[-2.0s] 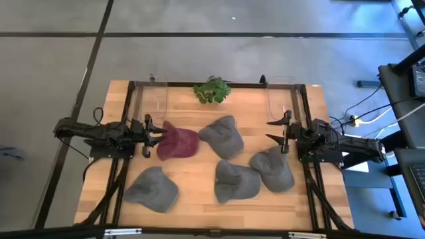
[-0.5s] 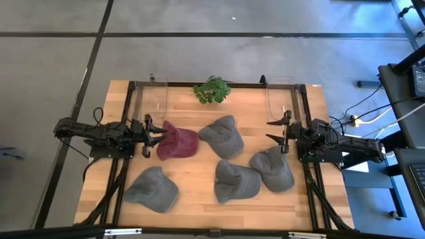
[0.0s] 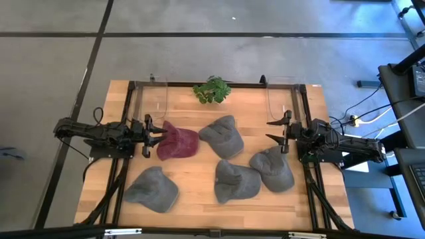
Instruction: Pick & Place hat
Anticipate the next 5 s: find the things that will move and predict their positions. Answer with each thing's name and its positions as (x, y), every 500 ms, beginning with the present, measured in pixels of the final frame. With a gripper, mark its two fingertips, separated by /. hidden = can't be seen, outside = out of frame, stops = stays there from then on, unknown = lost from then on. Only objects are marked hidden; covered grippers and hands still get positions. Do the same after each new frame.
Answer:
grey baseball cap: (274, 169) (274, 169) (274, 169) (274, 169) (274, 169) (273, 168) (273, 167) (271, 165) (268, 157) (265, 126) (270, 98)
robot's right gripper: (265, 134)/(266, 123) (266, 134)/(266, 124) (265, 127)/(265, 118) (261, 150)/(261, 141) (260, 152)/(261, 144) (269, 155)/(268, 146) (267, 153)/(266, 148) (266, 151)/(266, 149) (264, 140)/(264, 137) (269, 110)/(270, 107) (286, 81)/(288, 78)

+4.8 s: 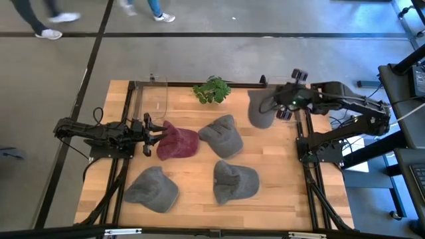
grey baseball cap: (263, 107) (280, 84) (281, 88) (282, 86) stops
robot's left gripper: (168, 130)/(168, 134) (168, 129)/(168, 134) (168, 128)/(168, 133) (168, 128)/(168, 133) (168, 128)/(168, 133) (164, 123)/(163, 128) (163, 117)/(163, 121) stops
robot's right gripper: (278, 90)/(279, 87) (294, 77)/(295, 75) (288, 78)/(289, 75) (291, 80)/(293, 74) (289, 73)/(295, 63) (252, 103)/(252, 93) (234, 108)/(235, 98) (218, 123)/(217, 114) (214, 127)/(213, 121) (215, 124)/(215, 122) (219, 121)/(219, 120)

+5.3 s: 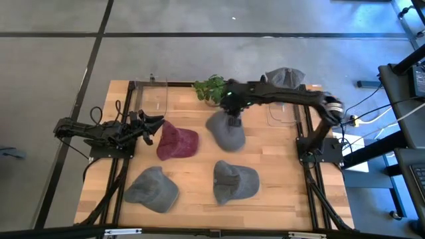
grey baseball cap: (226, 129) (256, 105) (280, 87) (282, 93) (284, 97) stops
robot's left gripper: (164, 117)/(165, 120) (163, 115)/(164, 118) (163, 115)/(164, 117) (162, 114)/(164, 117) (162, 113)/(163, 116) (162, 113)/(163, 116) (161, 112)/(162, 114) (162, 115)/(162, 119) (172, 128)/(173, 133) (165, 136)/(170, 143) (163, 138)/(168, 146)
robot's right gripper: (226, 112)/(226, 110) (262, 77)/(263, 75) (293, 76)/(294, 74) (290, 82)/(291, 81) (289, 83)/(290, 82) (289, 82)/(292, 78) (281, 77)/(289, 70) (257, 96)/(260, 87) (251, 98)/(255, 89) stops

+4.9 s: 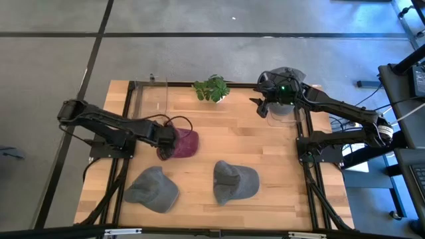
maroon baseball cap: (177, 142) (178, 143) (179, 144) (184, 144) (198, 139) (204, 135) (211, 132) (211, 130) (229, 126) (232, 131) (234, 153)
robot's left gripper: (164, 139)/(168, 146) (164, 142)/(170, 149) (168, 145)/(170, 150) (175, 144)/(175, 145) (187, 130)/(187, 130) (197, 122)/(197, 122) (201, 124)/(201, 124) (201, 121)/(201, 122) (198, 121)/(200, 126) (208, 122)/(210, 128) (221, 118)/(219, 123)
robot's right gripper: (249, 99)/(253, 90) (249, 98)/(254, 90) (249, 98)/(254, 90) (247, 104)/(250, 96) (245, 111)/(247, 105) (236, 119)/(235, 111) (229, 123)/(226, 115) (227, 125)/(227, 125) (233, 118)/(233, 118) (235, 125)/(235, 125) (235, 142)/(235, 142)

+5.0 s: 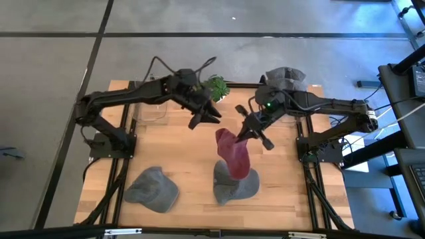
maroon baseball cap: (234, 153) (229, 155) (229, 152) (229, 155) (234, 149) (237, 144) (236, 145) (234, 145) (234, 143) (234, 142) (229, 142)
robot's left gripper: (221, 118)/(219, 123) (225, 131)/(220, 133) (228, 127)/(224, 130) (221, 140)/(216, 141) (226, 138)/(221, 140) (228, 131)/(224, 134) (229, 129)/(226, 132) (225, 136)/(222, 140) (220, 140)/(217, 143) (218, 140)/(216, 143) (216, 141)/(216, 142)

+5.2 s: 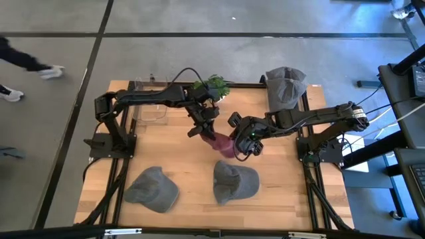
maroon baseball cap: (226, 143) (206, 134) (180, 105) (162, 84) (156, 83) (148, 82) (150, 84) stops
robot's left gripper: (215, 139)/(215, 140) (205, 129)/(205, 129) (180, 99)/(180, 100) (159, 69)/(159, 70) (156, 76)/(156, 76) (154, 75)/(154, 75) (155, 72)/(155, 73) (151, 69)/(151, 71) (153, 65)/(154, 70) (167, 66)/(169, 72) (189, 82)/(191, 87)
robot's right gripper: (232, 139)/(230, 137) (241, 129)/(239, 120) (241, 119)/(240, 110) (241, 120)/(240, 111) (241, 120)/(240, 111) (240, 120)/(239, 111) (240, 120)/(239, 111) (240, 120)/(239, 111) (240, 120)/(239, 111) (240, 120)/(239, 111) (239, 130)/(237, 122)

